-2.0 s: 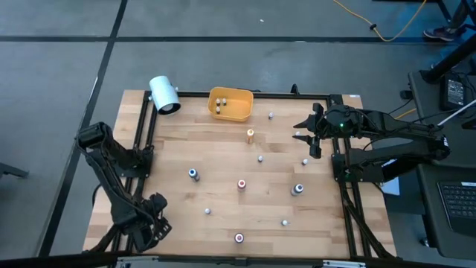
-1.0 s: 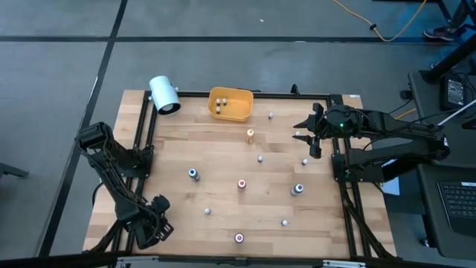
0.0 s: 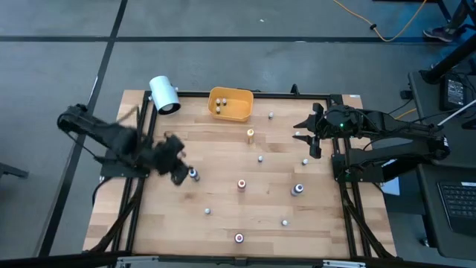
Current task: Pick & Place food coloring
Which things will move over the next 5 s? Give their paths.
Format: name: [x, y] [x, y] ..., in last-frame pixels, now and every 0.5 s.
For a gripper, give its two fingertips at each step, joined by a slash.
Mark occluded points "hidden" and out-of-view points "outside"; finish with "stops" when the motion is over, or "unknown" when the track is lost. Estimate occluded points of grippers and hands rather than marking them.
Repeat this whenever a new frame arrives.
small white-capped food coloring bottle: [188, 167] [196, 127] [205, 107] hidden hidden hidden hidden hidden [222, 107] stops
robot's left gripper: [188, 165]/[189, 167] [194, 124]/[195, 126] [205, 103]/[205, 105] [219, 95]/[219, 97] [223, 99]/[223, 101] [222, 104]/[222, 106] [223, 105]/[223, 107] [222, 105]/[223, 109] [223, 94]/[224, 101] [206, 100]/[204, 108] [193, 137]/[188, 145]

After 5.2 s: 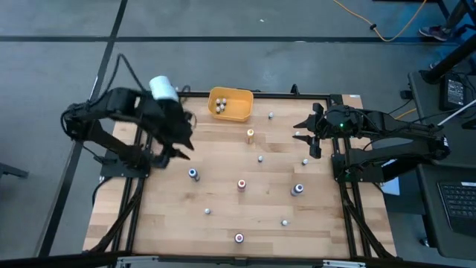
robot's left gripper: [194, 152]/[190, 161] [201, 184]/[201, 192] [204, 193]/[207, 206] [205, 204]/[209, 217] [205, 203]/[208, 215] [208, 207]/[210, 218] [209, 211]/[210, 215] [221, 193]/[222, 196] [206, 144]/[208, 147] [204, 104]/[205, 107] [208, 88]/[209, 91]

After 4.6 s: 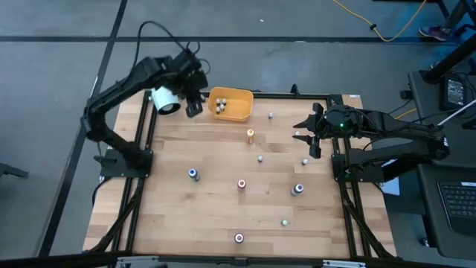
robot's left gripper: [203, 97]/[204, 100] [211, 91]/[212, 94] [220, 106]/[220, 109] [223, 111]/[224, 114] [224, 111]/[224, 113] [223, 114]/[223, 116] [221, 112]/[222, 117] [229, 97]/[230, 103] [228, 96]/[228, 102] [232, 108]/[230, 115] [252, 116]/[250, 123]

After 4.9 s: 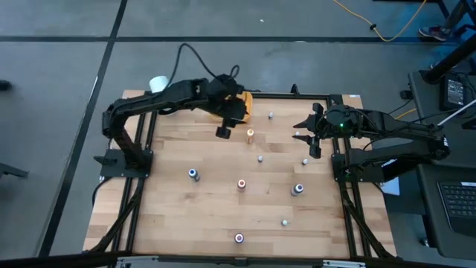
robot's left gripper: [248, 115]/[246, 122] [256, 127]/[254, 134] [263, 141]/[258, 152] [264, 152]/[258, 162] [265, 154]/[259, 163] [265, 155]/[261, 161] [261, 157]/[258, 161] [259, 160]/[257, 163] [262, 159]/[258, 165] [262, 161]/[260, 163] [262, 131]/[261, 134]

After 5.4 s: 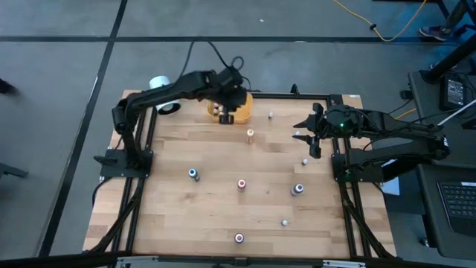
robot's left gripper: [240, 102]/[239, 105] [228, 89]/[228, 92] [230, 92]/[230, 95] [228, 108]/[228, 111] [228, 109]/[228, 112] [228, 109]/[228, 112] [227, 108]/[228, 113] [228, 93]/[228, 100] [211, 127]/[209, 130] [191, 149]/[191, 149] [188, 151]/[188, 151]

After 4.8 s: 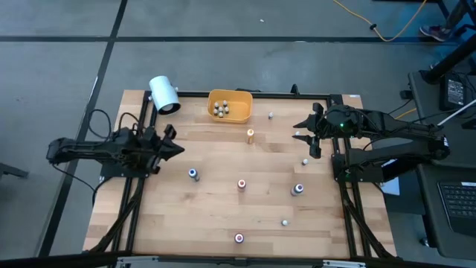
robot's right gripper: [292, 137]/[293, 128] [292, 137]/[293, 128] [291, 136]/[292, 127] [285, 125]/[287, 116] [284, 129]/[286, 120] [281, 114]/[285, 106] [276, 110]/[283, 97] [271, 115]/[278, 102] [268, 118]/[274, 106] stops

